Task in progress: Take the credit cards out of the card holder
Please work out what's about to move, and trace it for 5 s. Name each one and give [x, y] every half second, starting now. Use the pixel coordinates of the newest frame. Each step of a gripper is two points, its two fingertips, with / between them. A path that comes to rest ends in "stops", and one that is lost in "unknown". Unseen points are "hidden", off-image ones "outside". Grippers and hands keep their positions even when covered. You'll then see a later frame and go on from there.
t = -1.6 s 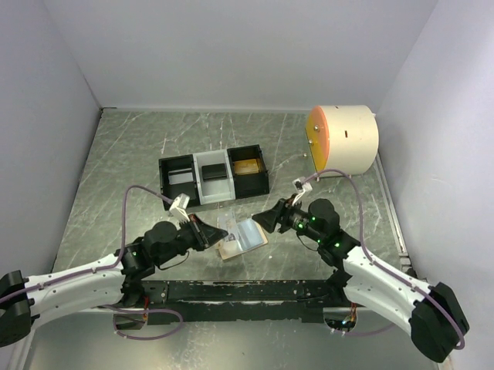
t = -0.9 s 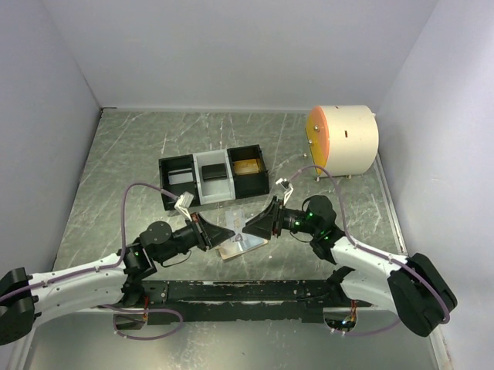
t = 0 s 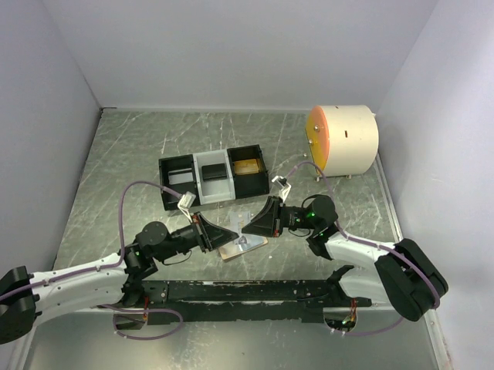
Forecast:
black and white three-compartment tray: [214, 177] [214, 177] [214, 177] [214, 177] [214, 177] [214, 177] [217, 176] [225, 174] [233, 172] stops
silver credit card: [240, 226] [242, 213] [243, 201] [226, 187] [195, 172] hidden hidden hidden hidden hidden hidden
robot's left gripper: [237, 235]/[237, 235] [236, 234]/[238, 237] [210, 225]/[228, 224] [162, 209]/[186, 200] [121, 204]/[144, 189] [109, 204]/[134, 189] [110, 205]/[135, 190] [109, 204]/[134, 190] [111, 204]/[136, 190] stops
robot's right gripper: [242, 229]/[242, 228] [242, 226]/[242, 225] [246, 207]/[246, 207] [233, 190]/[234, 189] [198, 175]/[200, 175] [185, 169]/[186, 168] [190, 163]/[192, 162] [204, 164]/[205, 163] [200, 166]/[201, 165] stops

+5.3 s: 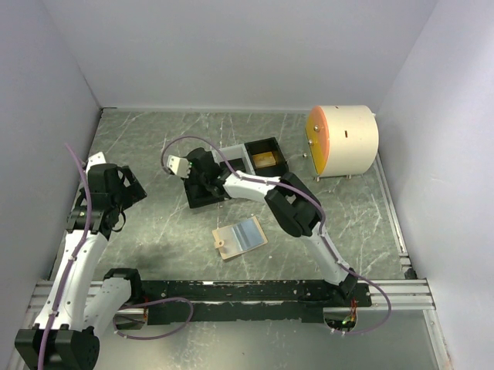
robot's left gripper: [113, 203]/[139, 190] [115, 203]/[140, 190] [115, 203]/[140, 190] [122, 199]/[147, 188] [154, 200]/[173, 193] [195, 237]/[214, 232] [210, 253]/[229, 248] [220, 253]/[230, 250] [222, 254]/[224, 253] stops
robot's right gripper: [199, 172]/[201, 166] [200, 178]/[202, 170] [200, 180]/[202, 171] [205, 167]/[212, 158] [251, 202]/[262, 200] [253, 221]/[262, 220] [253, 233]/[261, 232] [254, 233]/[261, 232] [255, 235]/[262, 234] stops

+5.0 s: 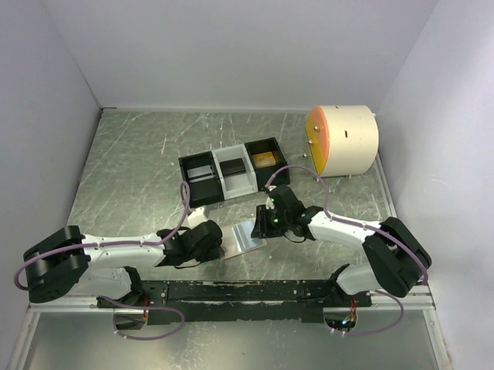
robot's right gripper: [252, 236]/[259, 235] [251, 237]/[258, 236] [252, 234]/[259, 233] [250, 236]/[258, 235] [247, 238]/[253, 237] [241, 237]/[247, 236] [221, 243]/[228, 240] [224, 234]/[232, 231] [225, 240]/[230, 239] stops

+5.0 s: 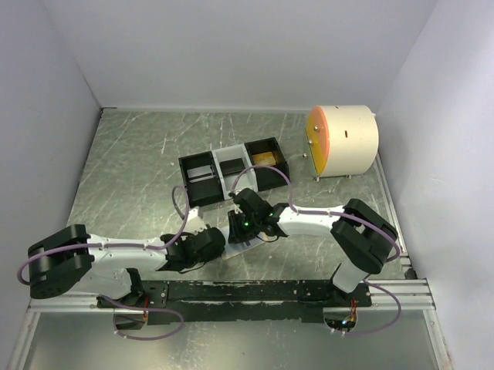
robot's left gripper: [220, 248]/[224, 246] [214, 244]/[218, 241] [228, 241]/[241, 237] [238, 239]/[260, 235] [234, 240]/[250, 235] [232, 239]/[245, 234] [235, 240]/[245, 236] [238, 240]/[244, 236] [237, 239]/[243, 237] [237, 241]/[238, 240] [239, 241]/[240, 240]
robot's right gripper: [229, 242]/[233, 240] [228, 242]/[233, 240] [252, 210]/[261, 209] [252, 224]/[264, 223] [251, 228]/[256, 227] [252, 230]/[256, 230] stops

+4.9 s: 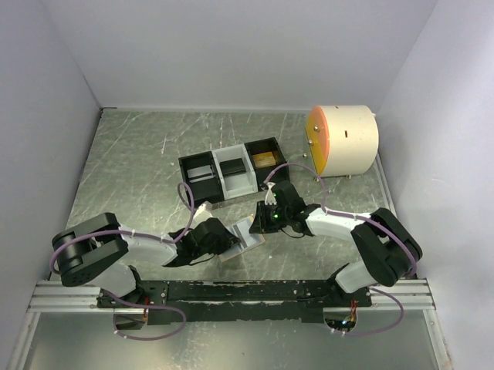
tan card holder with clear sleeves: [239, 238] [238, 238] [238, 238] [238, 238] [238, 238] [233, 240] [230, 242] stops
grey card with black stripe: [243, 236] [242, 236] [241, 237] [240, 237] [239, 237] [235, 239] [231, 241] [227, 242] stops
robot's left gripper: [239, 241]/[240, 240] [237, 241]/[237, 241] [232, 243]/[237, 240] [236, 242]/[240, 239] [237, 241]/[237, 241] [232, 243]/[233, 242] [225, 246]/[227, 244] [222, 247]/[225, 246] stops
robot's right gripper: [249, 232]/[252, 231] [249, 232]/[253, 232] [249, 233]/[253, 232] [250, 235]/[253, 234] [250, 234]/[254, 234] [250, 235]/[255, 235] [247, 231]/[251, 231] [236, 237]/[241, 236] [239, 236]/[243, 235] [232, 237]/[237, 236] [231, 239]/[235, 238]

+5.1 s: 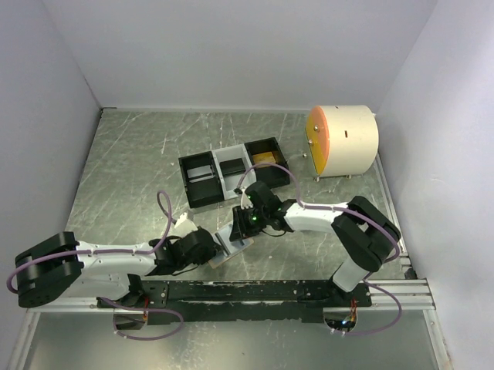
grey card with black stripe: [225, 244] [225, 244] [222, 244] [222, 244] [222, 243] [222, 243] [222, 242] [218, 241] [220, 238] [228, 235] [232, 235]
robot's left gripper: [219, 249]/[222, 247] [223, 247]/[224, 247] [217, 250]/[217, 250] [217, 250]/[217, 250] [216, 251]/[220, 247] [219, 248]/[222, 246] [221, 244]/[221, 244] [215, 245]/[215, 245] [215, 242]/[215, 242] [223, 240]/[223, 240] [229, 239]/[229, 239]

